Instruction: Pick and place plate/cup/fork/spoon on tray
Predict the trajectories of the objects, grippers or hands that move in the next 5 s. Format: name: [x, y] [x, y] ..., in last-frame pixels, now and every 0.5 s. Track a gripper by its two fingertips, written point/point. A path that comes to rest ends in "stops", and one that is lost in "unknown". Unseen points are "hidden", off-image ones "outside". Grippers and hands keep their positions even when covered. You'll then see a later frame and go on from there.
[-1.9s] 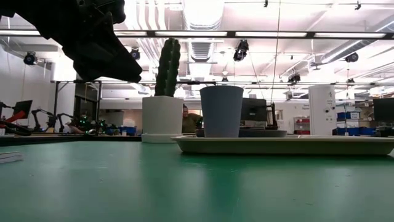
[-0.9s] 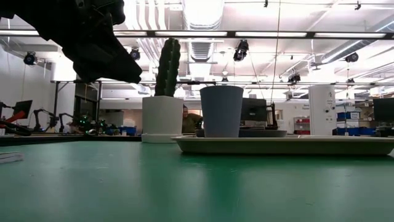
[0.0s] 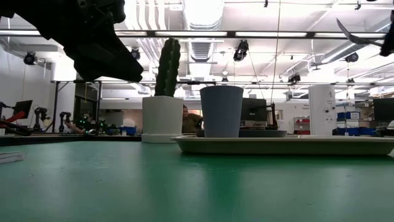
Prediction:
fork with wooden handle: [379, 44] [364, 45] [326, 32] [272, 36] [255, 82] [245, 108] [239, 122] [234, 126] hidden hidden hidden
robot's left gripper: [139, 77]/[139, 71] [140, 76]/[141, 70] [153, 28]/[153, 22] outside outside stops
robot's right gripper: outside [373, 46]/[373, 47] [314, 26]/[314, 26] [259, 32]/[259, 33] [243, 79]/[244, 79] [240, 109]/[240, 109] [236, 123]/[236, 123] [232, 126]/[232, 126] [233, 131]/[233, 131] [235, 132]/[235, 132] [234, 125]/[233, 124]

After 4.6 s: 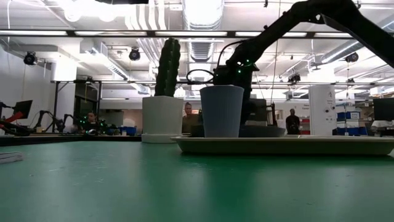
dark gray plate: [238, 132] [239, 133] [240, 134] [240, 134] [241, 129] [249, 125] [256, 129] [261, 131] [261, 131] [258, 131] [256, 133]
robot's right gripper: [235, 132]/[234, 132] [228, 120]/[227, 119] [191, 110]/[191, 110] [192, 125]/[192, 125] [195, 131]/[195, 131] [203, 134]/[203, 134] [206, 133]/[206, 133] [220, 97]/[220, 97] [237, 85]/[237, 85] [253, 132]/[253, 132] [246, 131]/[246, 131]

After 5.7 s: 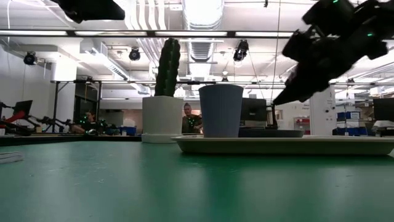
robot's left gripper: [123, 15]/[123, 13] [127, 24]/[127, 22] [126, 23]/[128, 21] [126, 22]/[128, 21] [126, 22]/[128, 21] [126, 21]/[128, 20] [126, 21]/[128, 20] [126, 21]/[128, 20] [127, 21]/[129, 18] [114, 4]/outside [84, 20]/[83, 19]
robot's right gripper: [275, 93]/[275, 93] [295, 102]/[295, 102] [295, 116]/[290, 117] [317, 128]/[311, 126] [308, 141]/[304, 139] [309, 144]/[308, 143] [339, 138]/[337, 138] [353, 141]/[345, 139] [331, 99]/[322, 101] [290, 37]/[282, 40] [288, 24]/[285, 24]

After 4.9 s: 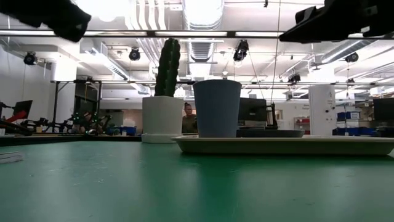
robot's left gripper: [90, 16]/[87, 14] [72, 25]/[72, 25] [69, 30]/[68, 30] [71, 33]/[71, 33] [76, 37]/[76, 37] [77, 40]/[76, 40] [77, 49]/[77, 49] [77, 61]/[77, 61] [76, 74]/[76, 74] [75, 85]/[75, 85] [74, 93]/[74, 93]
robot's right gripper: [289, 25]/[285, 27] [298, 28]/[297, 28] [313, 28]/[312, 29] [322, 31]/[320, 32] [318, 49]/[317, 49] stops

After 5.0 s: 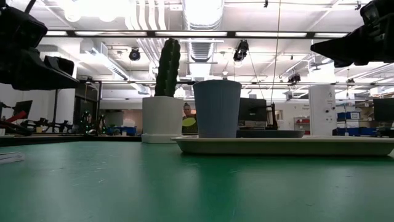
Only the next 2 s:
robot's left gripper: [74, 93]/[74, 93] [73, 100]/[73, 100] [72, 106]/[72, 106] [71, 113]/[71, 113] [69, 120]/[69, 120]

